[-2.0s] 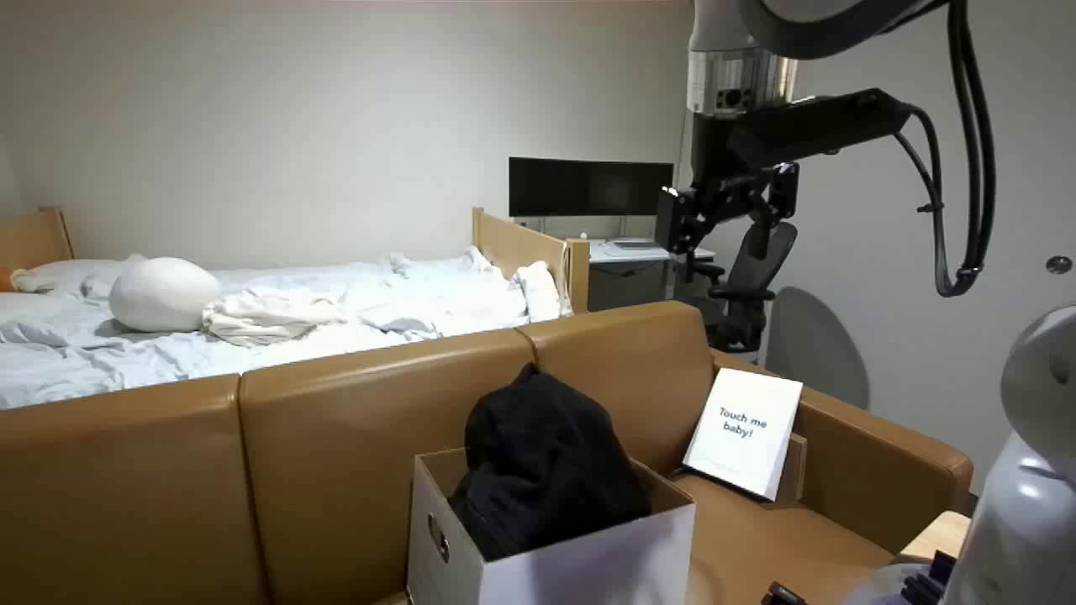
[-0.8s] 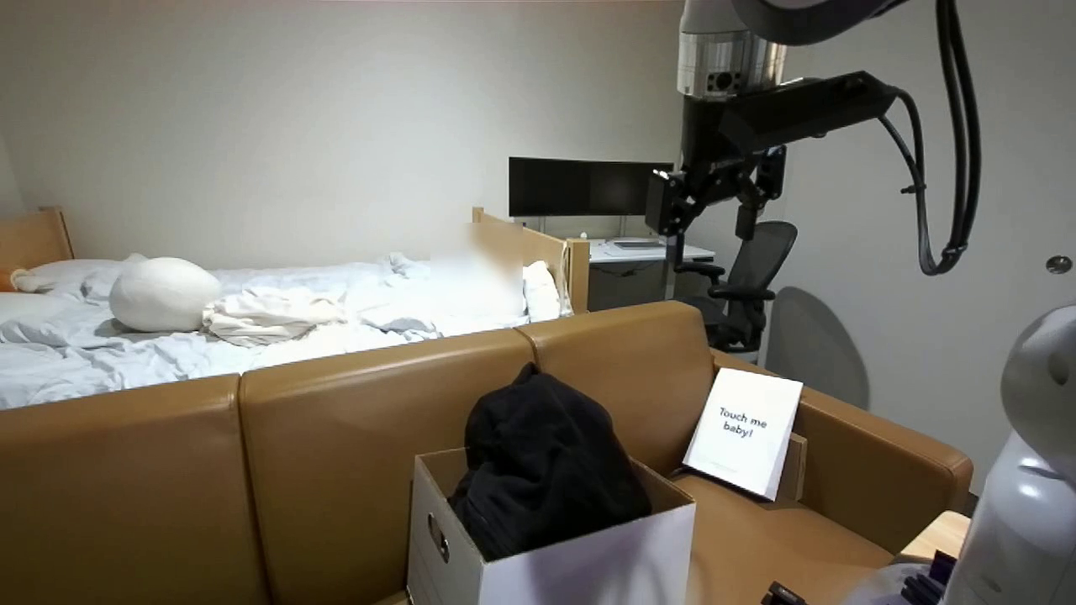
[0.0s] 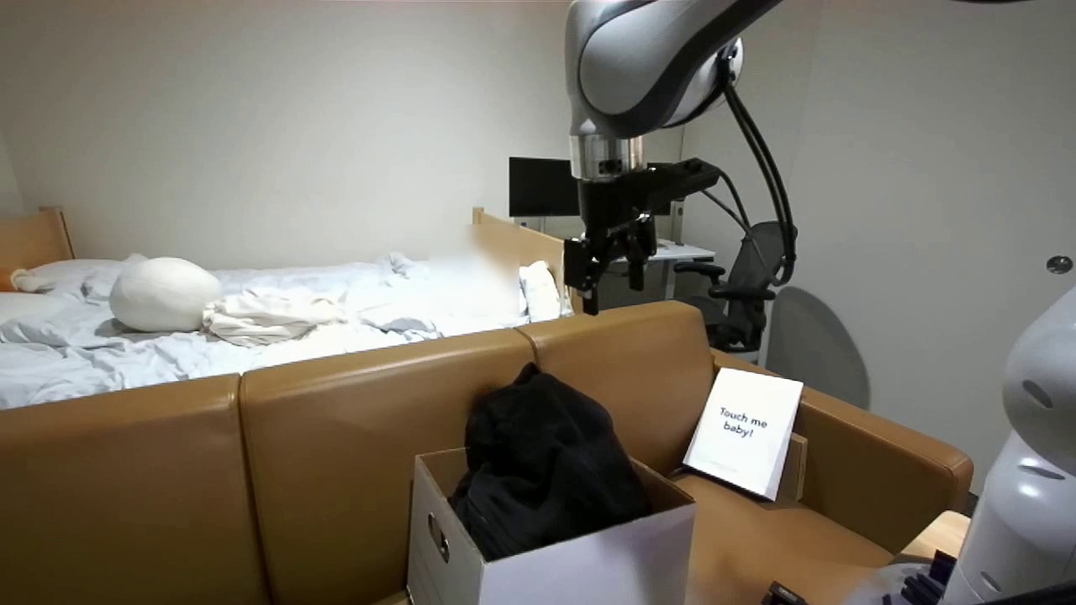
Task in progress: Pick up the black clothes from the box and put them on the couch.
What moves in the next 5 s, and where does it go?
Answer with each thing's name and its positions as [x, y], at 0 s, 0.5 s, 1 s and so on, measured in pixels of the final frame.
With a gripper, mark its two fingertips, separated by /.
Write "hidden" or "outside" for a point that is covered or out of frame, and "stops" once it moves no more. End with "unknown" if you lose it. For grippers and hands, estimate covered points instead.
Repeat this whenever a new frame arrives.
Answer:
black hoodie: [548, 474] [548, 474] [548, 474] [548, 474] [547, 479] [544, 478] [541, 474] [538, 468] [538, 435] [570, 397] [578, 370]
gripper: [636, 288]/[594, 310] [628, 291]/[585, 313] [578, 299]/[534, 310] [552, 382]/[507, 389] [545, 426]/[503, 427] [532, 432]/[509, 433] [520, 435]/[516, 435] [509, 382]/[505, 382] [539, 305]/[535, 305] [590, 256]/[586, 256] [612, 223]/[608, 223]

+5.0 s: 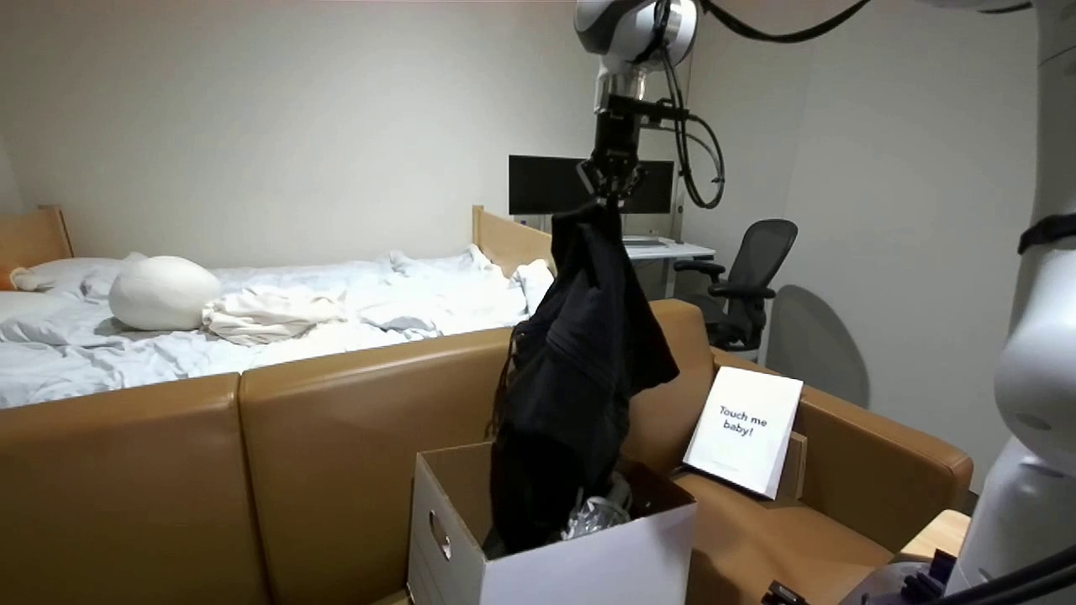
black hoodie: [578, 370] [677, 320] [779, 297] [791, 277] [779, 309] [750, 465] stops
gripper: [612, 223]/[608, 223] [708, 159]/[704, 158] [821, 140]/[816, 139] [821, 116]/[817, 115] [800, 108]/[794, 106] [765, 112]/[746, 103] [762, 114]/[740, 105] [728, 124]/[698, 114] [652, 209]/[618, 205] [644, 228]/[609, 227] [606, 261]/[570, 264]

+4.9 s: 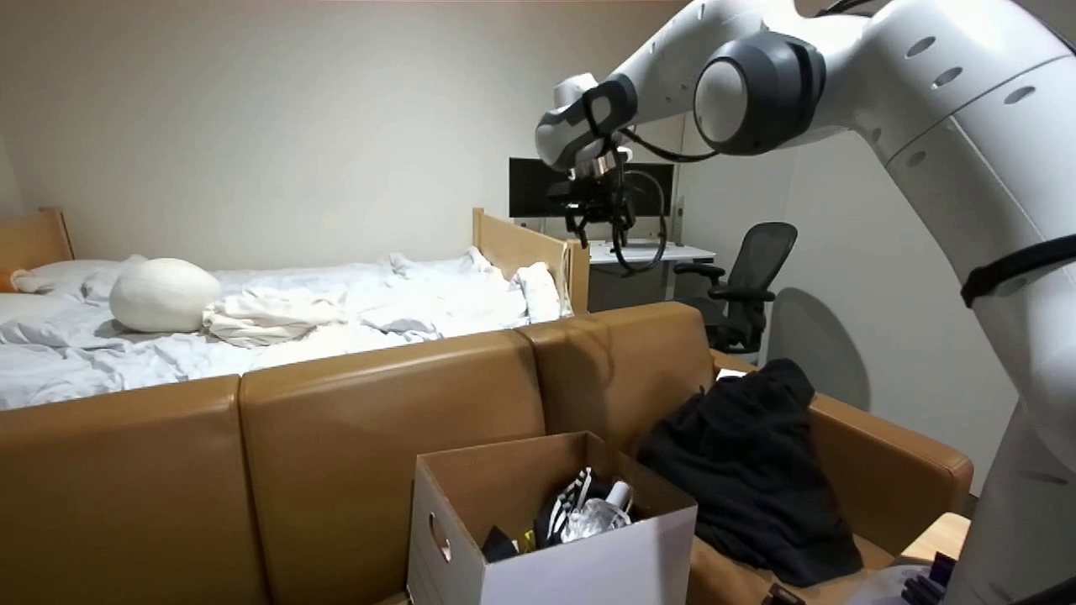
dark jacket with white stripes: [557, 536] [557, 536] [557, 536] [557, 536] [557, 536] [557, 536] [557, 537] [557, 538] [555, 539] [555, 533] [551, 514]
clear plastic bottle with white cap: [597, 521] [597, 521] [597, 521] [597, 521] [597, 521] [597, 521] [599, 523] [602, 526] [599, 528] [596, 523] [585, 501]
gripper: [624, 243]/[588, 245] [571, 305]/[534, 312] [571, 315]/[534, 325] [563, 343]/[527, 358] [581, 396]/[553, 424] [582, 418]/[565, 453] [575, 468]/[567, 502] [601, 491]/[589, 517] [591, 506]/[584, 519] [577, 486]/[576, 487] [561, 424]/[560, 425]

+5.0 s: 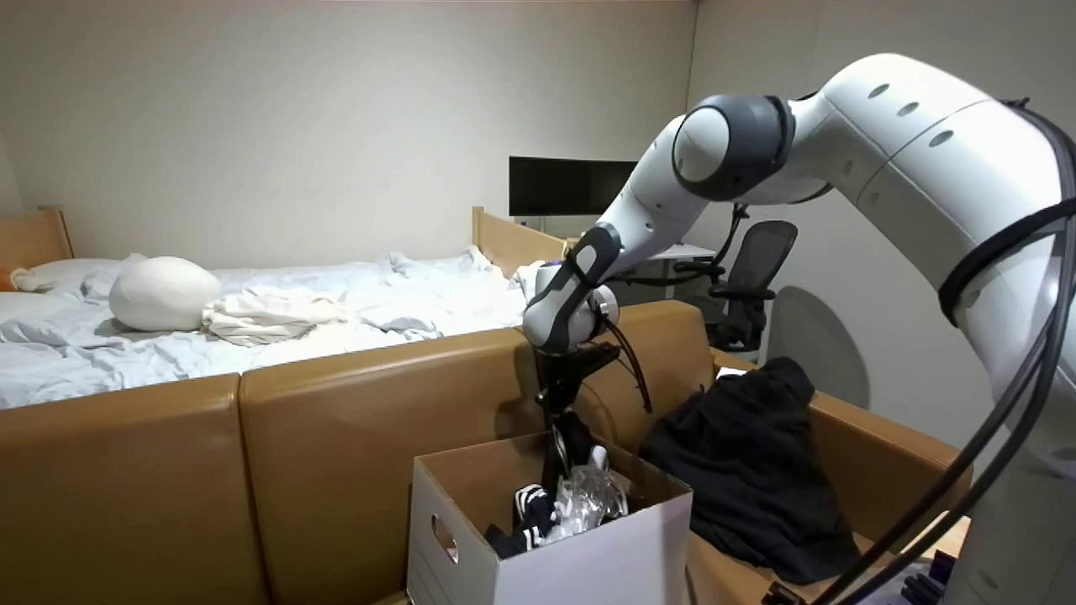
dark jacket with white stripes: [551, 514] [550, 496] [548, 478] [550, 457] [565, 421] [609, 388] [646, 358] [696, 314] [788, 292] [811, 292] [834, 292]
clear plastic bottle with white cap: [585, 501] [590, 511] [596, 521] [600, 530] [600, 532] hidden hidden [594, 534] stops
gripper: [561, 424]/[560, 425] [556, 357]/[555, 357] [556, 361]/[555, 362] [566, 286]/[564, 286] [627, 195]/[625, 195] [734, 118]/[732, 117] [746, 110]/[744, 110] outside outside outside outside

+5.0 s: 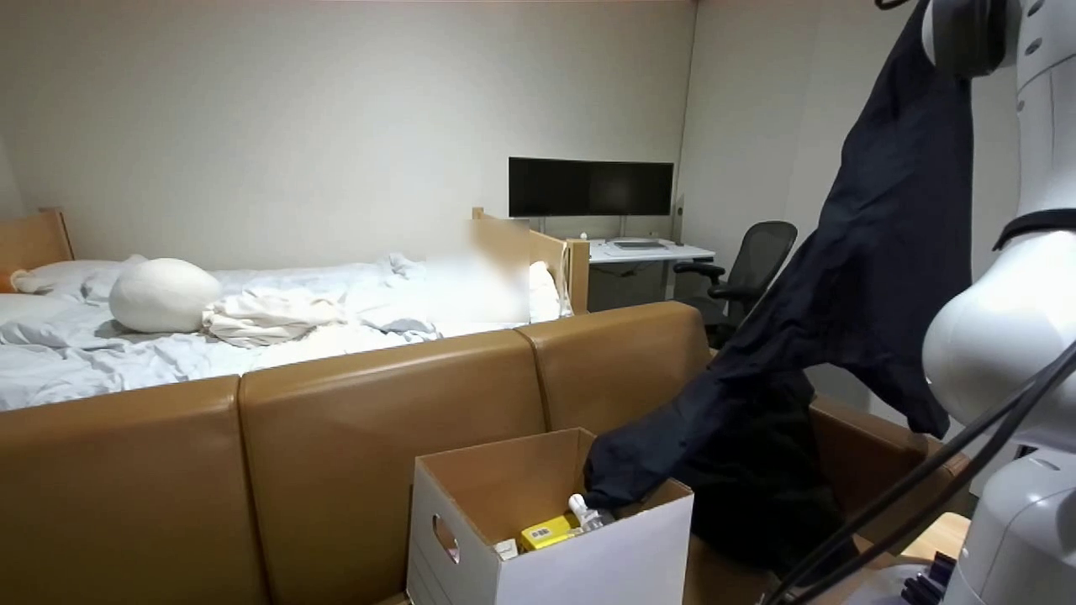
dark jacket with white stripes: [834, 292] [800, 318] [765, 343] [733, 367] [731, 383] [722, 387] [712, 396] [704, 410] [704, 420] [704, 429] [704, 433]
gripper: outside outside [785, 37]/[785, 36] [791, 117]/[789, 116] [786, 170]/[785, 170] [740, 213]/[738, 213] [737, 214]/[736, 214] [691, 312]/[690, 311] [690, 420]/[689, 420] [717, 469]/[716, 469] [714, 452]/[707, 451]

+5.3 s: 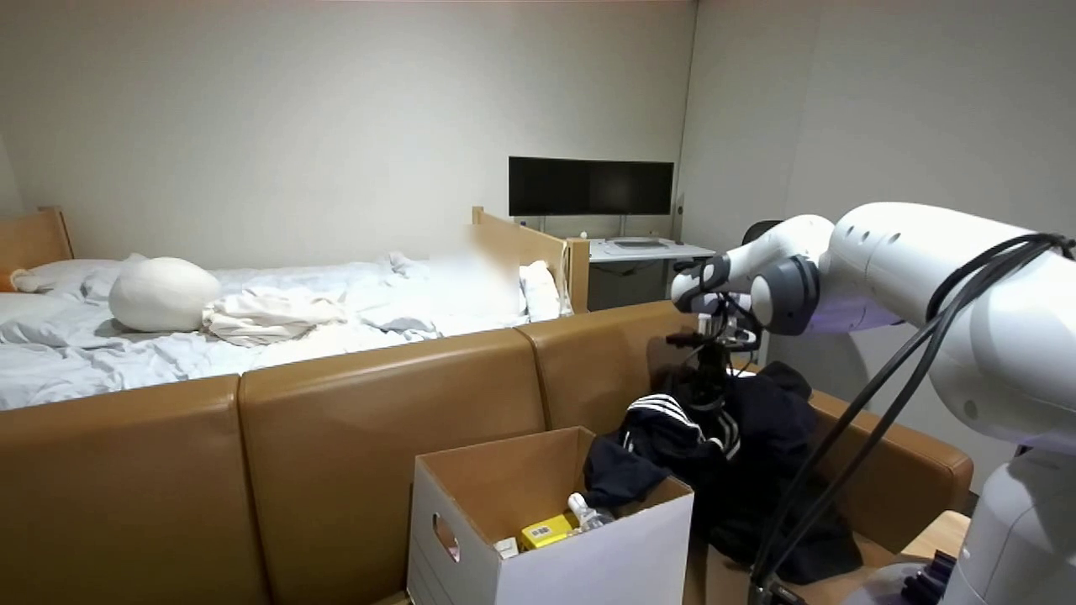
gripper: [716, 417]/[702, 413] [744, 327]/[716, 321] [740, 326]/[703, 325] [738, 365]/[699, 370] [744, 381]/[704, 388] [742, 428]/[704, 442] [745, 417]/[714, 436] [762, 368]/[741, 391] [744, 337]/[732, 362] [718, 362]/[712, 388] [692, 369]/[705, 398]

